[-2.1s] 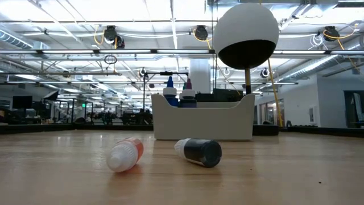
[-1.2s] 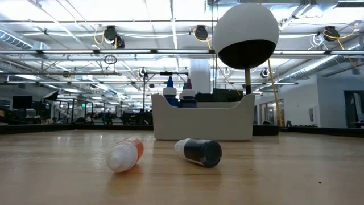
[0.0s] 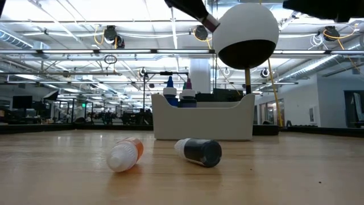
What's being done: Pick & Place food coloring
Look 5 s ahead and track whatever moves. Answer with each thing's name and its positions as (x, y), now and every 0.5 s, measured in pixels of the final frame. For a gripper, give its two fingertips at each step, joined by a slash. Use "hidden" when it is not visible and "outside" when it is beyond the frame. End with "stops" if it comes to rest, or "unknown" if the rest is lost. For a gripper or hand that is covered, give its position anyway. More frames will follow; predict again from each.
small dark red food coloring bottle: (209, 21) (212, 65) (212, 95) hidden hidden hidden hidden hidden hidden hidden hidden
robot's left gripper: (206, 19)/(206, 17) (212, 63)/(211, 63) (211, 92)/(209, 93) (210, 98)/(207, 99) (205, 115)/(201, 116) (202, 117)/(199, 118) (199, 129)/(196, 131) (209, 127)/(199, 134) (217, 77)/(203, 88) outside outside
robot's right gripper: (286, 2)/(286, 2) (293, 24)/(293, 24) (294, 30)/(294, 30) (294, 28)/(294, 28) (295, 28)/(295, 28) (295, 27)/(295, 27) (295, 27)/(295, 27) (295, 27)/(295, 27) (295, 27)/(295, 27) (295, 34)/(295, 34) (282, 41)/(282, 41)

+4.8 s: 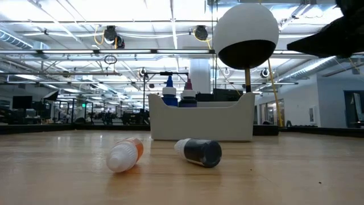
small black food coloring bottle: (199, 152) (199, 152) (199, 152) (199, 152) (199, 152) (204, 151) (206, 149) (205, 144) (175, 50) hidden hidden
robot's left gripper: outside outside (70, 25)/(70, 25) (83, 33)/(81, 31) (81, 40)/(78, 37) (74, 36)/(70, 33) (74, 36)/(70, 33) (67, 33)/(62, 30) (68, 19)/(63, 15) outside outside
robot's right gripper: (291, 45)/(291, 45) (271, 27)/(271, 27) (262, 28)/(262, 28) outside (193, 117)/(198, 124) (185, 151)/(201, 151) (207, 169)/(214, 163) (203, 154)/(205, 152) (172, 60)/(174, 60) (171, 16)/(173, 13) outside

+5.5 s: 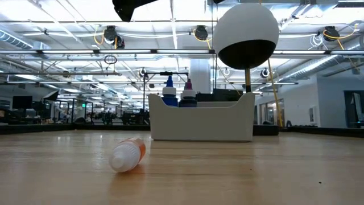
small black food coloring bottle: hidden hidden hidden hidden hidden hidden (216, 69) (219, 78) (221, 86) (221, 97) (220, 106)
robot's left gripper: outside outside outside outside outside (183, 21)/(181, 19) (213, 69)/(210, 72) (206, 85)/(203, 87) (207, 95)/(203, 97) (226, 88)/(221, 91) (222, 113)/(216, 115)
robot's right gripper: outside outside outside outside outside (261, 10)/(262, 10) (281, 55)/(281, 55) (282, 56)/(282, 56) stops

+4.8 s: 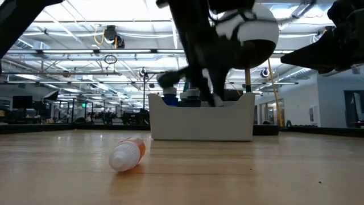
robot's left gripper: (221, 102)/(216, 104) (223, 117)/(218, 119) (226, 116)/(215, 120) (230, 97)/(222, 101) outside outside (83, 29)/(83, 29) (86, 48)/(86, 47) (87, 54)/(85, 53) (86, 56)/(85, 55) (86, 61)/(84, 60)
robot's right gripper: (284, 59)/(284, 59) (284, 58)/(284, 58) (284, 58)/(284, 58) (284, 58)/(284, 58) (283, 56)/(283, 56) (284, 52)/(284, 52) (270, 46)/(270, 46) (231, 1)/(231, 1) outside (149, 48)/(109, 36) (154, 148)/(108, 124)

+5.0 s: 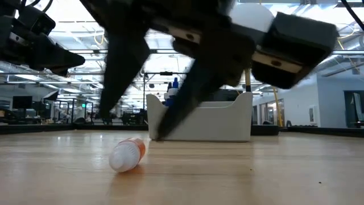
small orange food coloring bottle: (127, 155) (120, 154) (115, 153) (125, 153) hidden hidden hidden (208, 28) (197, 33) (159, 0) (117, 0)
robot's left gripper: (86, 61)/(84, 60) (85, 61)/(84, 61) (85, 62)/(84, 61) (85, 62)/(84, 61) (85, 62)/(84, 61) (84, 64)/(82, 63) (81, 63)/(80, 62) (83, 61)/(81, 60) (85, 48)/(83, 46) (94, 32)/(76, 18) (118, 6)/outside
robot's right gripper: (154, 148)/(108, 124) (136, 166)/(90, 141) (133, 177)/(92, 155) (131, 194)/(114, 185) (112, 166)/(105, 162) outside outside (205, 27)/(206, 29) (197, 29)/(197, 31) outside outside

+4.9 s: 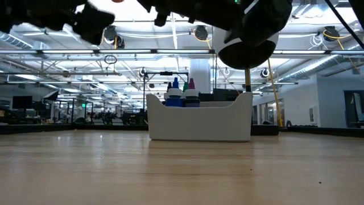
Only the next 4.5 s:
small orange food coloring bottle: (117, 0) hidden hidden hidden hidden hidden (118, 17) (113, 29) (107, 39) (105, 41)
robot's left gripper: (114, 18)/outside outside outside outside outside outside (128, 14)/(124, 11) (116, 49)/(112, 47) (113, 50)/(107, 47) (111, 53)/(105, 51)
robot's right gripper: outside outside outside outside outside outside (116, 5)/(115, 3) (116, 20)/(111, 14) (114, 38)/(110, 32) (109, 46)/(104, 40)

